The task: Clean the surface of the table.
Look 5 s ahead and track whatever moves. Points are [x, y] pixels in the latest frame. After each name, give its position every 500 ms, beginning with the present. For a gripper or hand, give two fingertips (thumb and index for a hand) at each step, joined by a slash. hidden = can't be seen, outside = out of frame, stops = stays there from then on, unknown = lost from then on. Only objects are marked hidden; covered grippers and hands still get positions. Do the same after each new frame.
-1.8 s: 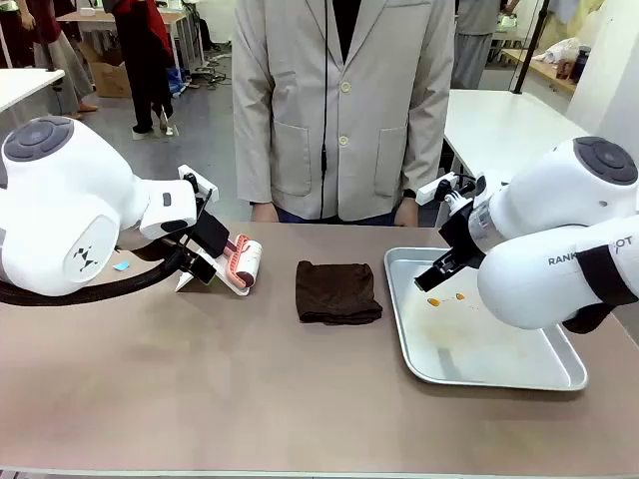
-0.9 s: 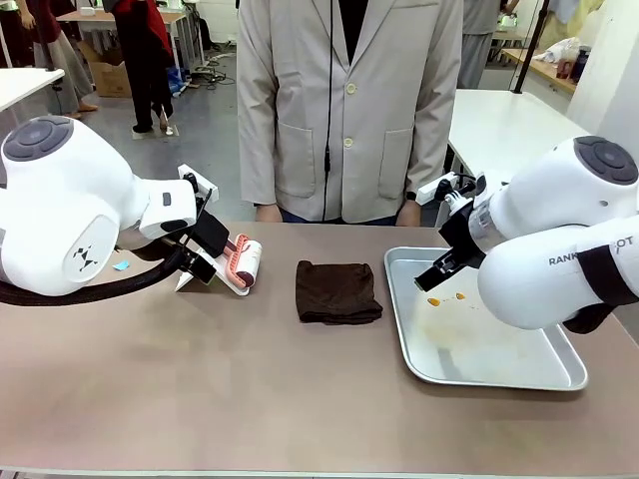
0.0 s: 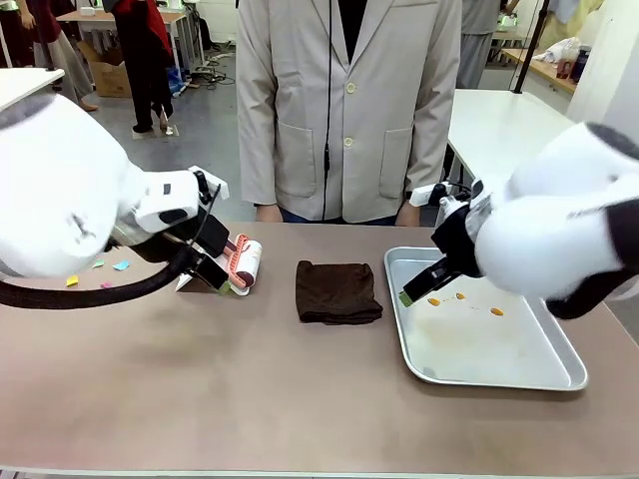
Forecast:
robot's left gripper: [223, 291]/[191, 270] [176, 237]/[150, 240] [31, 193]/[17, 229] outside outside outside [25, 187]/[15, 224] [99, 186]/[71, 210] [166, 213]/[129, 227] [167, 210]/[129, 224] [187, 205]/[150, 222]
robot's right gripper: [436, 281]/[403, 298] [466, 281]/[446, 263] [593, 238]/[599, 192] outside outside outside [558, 232]/[538, 195] [445, 259]/[406, 242] [417, 269]/[374, 262] [413, 269]/[370, 262] [378, 257]/[335, 251]

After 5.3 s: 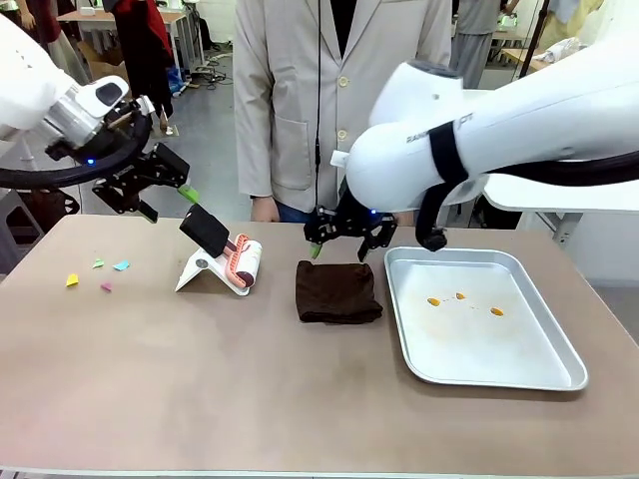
pink lint roller with black handle: [226, 249] [226, 249] [226, 249] [226, 249] [226, 249] [226, 249] [226, 249] [226, 249] [226, 246] [222, 238] [201, 211]
brown cloth: [337, 292] [337, 292] [337, 292] [337, 292] [337, 292] [337, 292] [337, 292] [337, 293] [336, 293] [335, 288] [328, 260]
robot's left gripper: [196, 202]/[159, 220] [214, 212]/[177, 231] [214, 222]/[178, 242] [216, 221]/[180, 241] [217, 221]/[182, 242] [218, 221]/[183, 242] [212, 229]/[205, 234] [212, 230]/[208, 232] [214, 227]/[206, 233] [215, 220]/[207, 225] [203, 194]/[196, 201]
robot's right gripper: [358, 259]/[314, 253] [358, 266]/[315, 262] [361, 266]/[319, 262] [372, 279]/[329, 276] [381, 285]/[339, 284] [380, 286]/[338, 284] [358, 291]/[349, 291] [354, 293]/[348, 293] [353, 293]/[348, 292] [350, 291]/[345, 291] [329, 259]/[326, 257]

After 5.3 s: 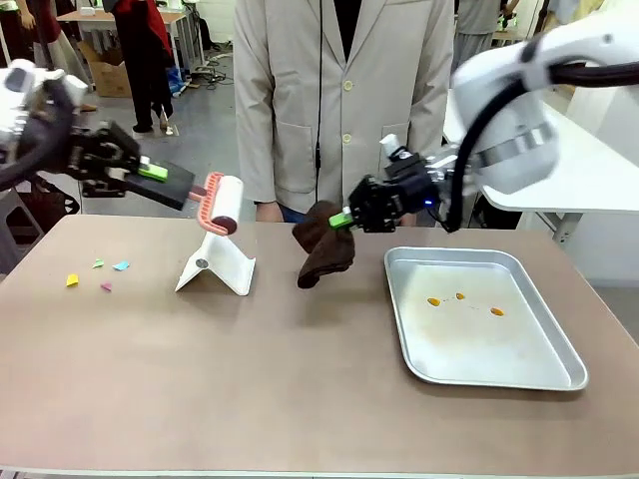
pink lint roller with black handle: [188, 195] [95, 198] [3, 208] [8, 215] [6, 219] stops
brown cloth: [324, 243] [409, 234] [536, 243] [549, 272] [555, 284] [555, 284] [555, 284] [555, 284] [555, 284] [553, 288] [544, 283]
hand on the right: [394, 225]/[401, 235] [394, 224]/[401, 234] [394, 223]/[401, 233] [394, 223]/[401, 233] [393, 223]/[400, 233] [391, 208]/[396, 219] [388, 184]/[391, 198] [413, 199]/[439, 224] [417, 200]/[449, 228] stops
robot's left gripper: [167, 179]/[163, 187] [57, 183]/[57, 193] outside outside stops
robot's right gripper: [334, 230]/[332, 226] [428, 214]/[429, 210] [540, 223]/[541, 218] [568, 270]/[570, 266] [567, 270]/[569, 266] [567, 270]/[569, 266] [567, 270]/[569, 266] [567, 270]/[569, 266] [567, 270]/[569, 266] [566, 274]/[567, 270] [554, 271]/[552, 269]

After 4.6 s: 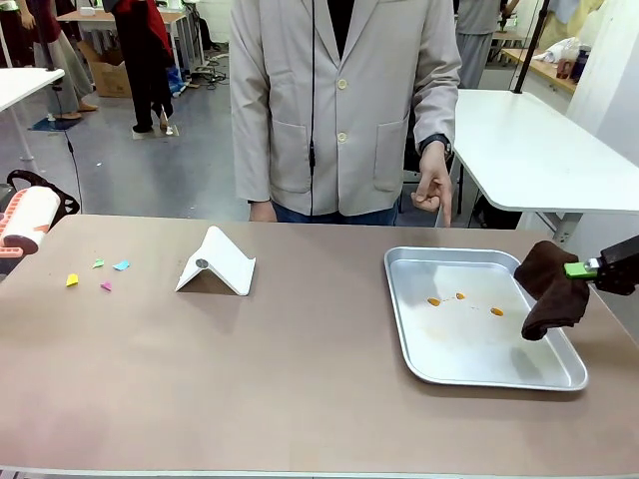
brown cloth: [552, 288] [541, 286] [526, 300] [511, 309] [492, 309] [466, 309] [442, 313] [442, 313] [463, 304] [493, 300] [494, 294]
hand on the left: [275, 228]/[266, 237] [273, 228]/[264, 238] [272, 228]/[263, 238] [268, 229]/[259, 239] [260, 231]/[251, 241] [255, 234]/[246, 243] outside [245, 238]/[236, 249] [267, 232]/[258, 242] [308, 231]/[299, 241] [298, 227]/[289, 237]
hand on the right: [415, 199]/[447, 228] [414, 199]/[446, 228] [412, 199]/[444, 228] [407, 197]/[431, 220] [395, 192]/[386, 199] [383, 221]/[390, 229] [382, 231]/[389, 239] [389, 222]/[395, 231] [393, 229]/[400, 238] [425, 230]/[432, 239] [403, 229]/[410, 238]
robot's right gripper: [563, 276]/[564, 272] [550, 271]/[548, 269] [529, 291]/[526, 290] [504, 306]/[500, 305] [483, 307]/[479, 306] [452, 307]/[450, 306] [429, 314]/[427, 314] [430, 315]/[427, 315] [453, 305]/[449, 304] [485, 299]/[481, 298] [490, 281]/[487, 278]

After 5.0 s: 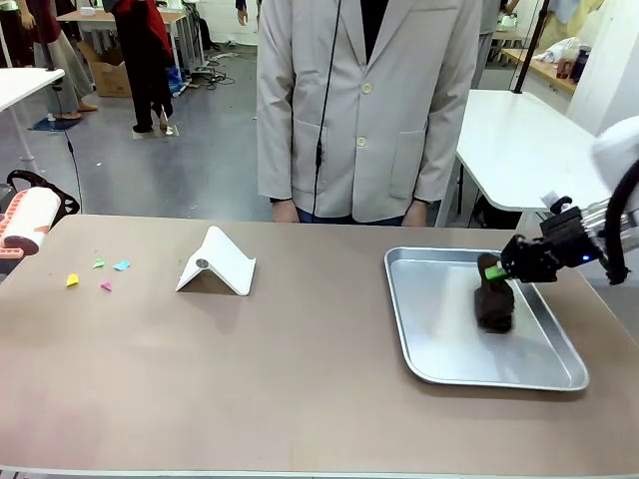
pink lint roller with black handle: [4, 220] [4, 220] [4, 220] [4, 220] [4, 220] [4, 220] [5, 224] [11, 247] [14, 273] [19, 280] [38, 278]
brown cloth: [494, 294] [512, 266] [538, 254] [575, 267] [581, 269] stops
robot's right gripper: [490, 281]/[487, 278] [498, 241]/[500, 236] [578, 238]/[583, 233] [596, 252]/[601, 247] stops

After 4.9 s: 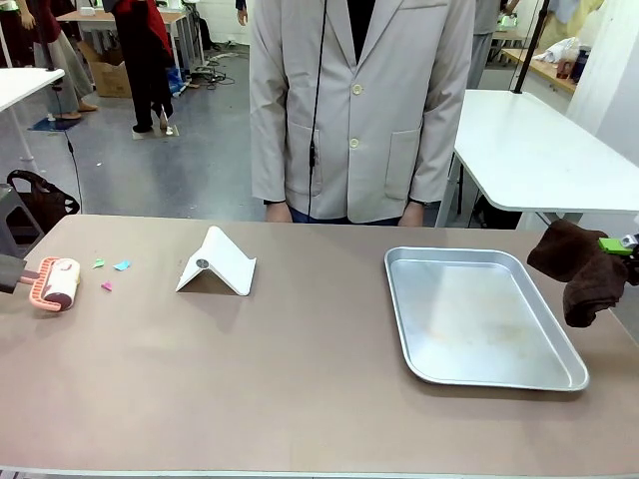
pink lint roller with black handle: [32, 279] [63, 272] [87, 270] [99, 268] [66, 222] [14, 217] [0, 267] [0, 265] [12, 266] [23, 266] [35, 266]
yellow paper scrap: [76, 279] hidden [142, 263] hidden [118, 199] [76, 204] [17, 256] [20, 253] hidden hidden hidden
pink paper scrap: [106, 286] hidden hidden [131, 266] hidden hidden hidden hidden hidden hidden [60, 263]
robot's left gripper: outside [32, 264]/[28, 272] [65, 260]/[61, 268] [78, 258]/[74, 266] [43, 219]/[44, 227] outside outside outside outside outside outside

